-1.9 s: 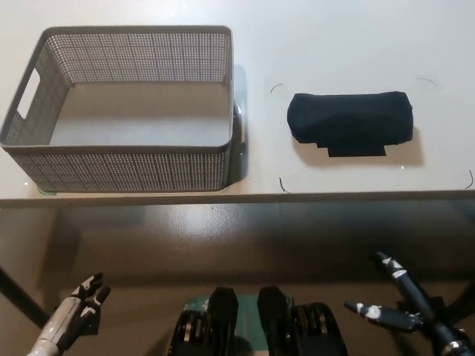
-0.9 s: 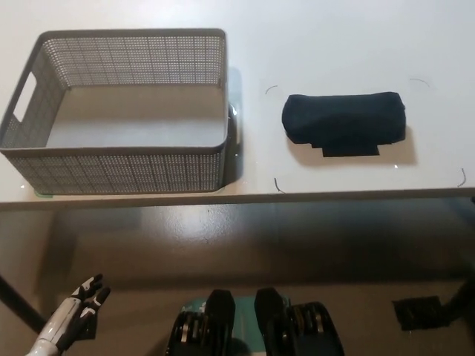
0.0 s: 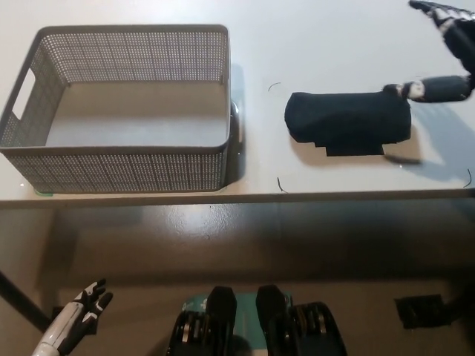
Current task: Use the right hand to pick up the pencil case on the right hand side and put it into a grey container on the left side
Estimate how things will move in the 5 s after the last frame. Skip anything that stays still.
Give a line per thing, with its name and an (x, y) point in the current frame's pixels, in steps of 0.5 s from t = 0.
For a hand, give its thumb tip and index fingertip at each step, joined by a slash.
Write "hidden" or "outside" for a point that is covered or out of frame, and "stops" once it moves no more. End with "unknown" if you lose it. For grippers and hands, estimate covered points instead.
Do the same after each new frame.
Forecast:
black fabric pencil case: (348, 118) (348, 118) (348, 118) (348, 118) (347, 119) (345, 121) (350, 121) (364, 119) (370, 101) (329, 48) (228, 19)
left robot hand: (111, 294)/(104, 281) (112, 297)/(105, 283) (114, 296)/(108, 282) (115, 296)/(111, 280) (117, 292)/(113, 276) (119, 285)/(117, 267) (123, 277)/(121, 257) (124, 271)/(124, 250) (125, 265)/(125, 244) (125, 267)/(124, 246) (125, 273)/(125, 253)
right robot hand: (384, 89)/(410, 3) (353, 108)/(371, 49) (331, 99)/(347, 47) (321, 100)/(336, 49) (315, 131)/(327, 83) (306, 144)/(318, 96) (311, 142)/(322, 97) (329, 125)/(339, 88) (339, 102)/(347, 56) (301, 50)/(306, 0) (208, 29)/(207, 0)

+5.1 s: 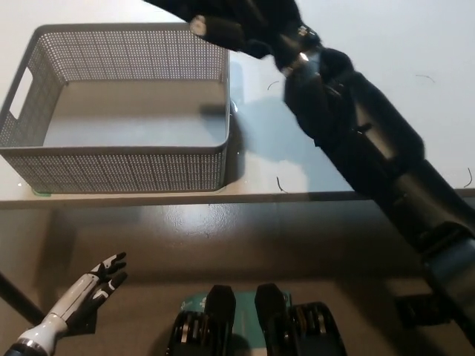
black fabric pencil case: (208, 13) (102, 7) (96, 61) (95, 128) (102, 118) stops
left robot hand: (125, 274)/(125, 254) (135, 281)/(136, 261) (153, 277)/(154, 254) (160, 279)/(160, 253) (161, 277)/(161, 251) (160, 280)/(160, 255) (158, 292)/(157, 269) (154, 302)/(152, 281) (147, 302)/(143, 284) (140, 297)/(136, 280) (135, 286)/(132, 268)
right robot hand: (190, 24)/(187, 0) (78, 11)/(73, 0) (83, 73)/(72, 20) (85, 113)/(87, 36) (73, 129)/(74, 47) (88, 194)/(94, 111) (154, 229)/(165, 139) (238, 295)/(252, 199) (329, 309)/(356, 228) (367, 300)/(398, 243) (360, 284)/(388, 242)

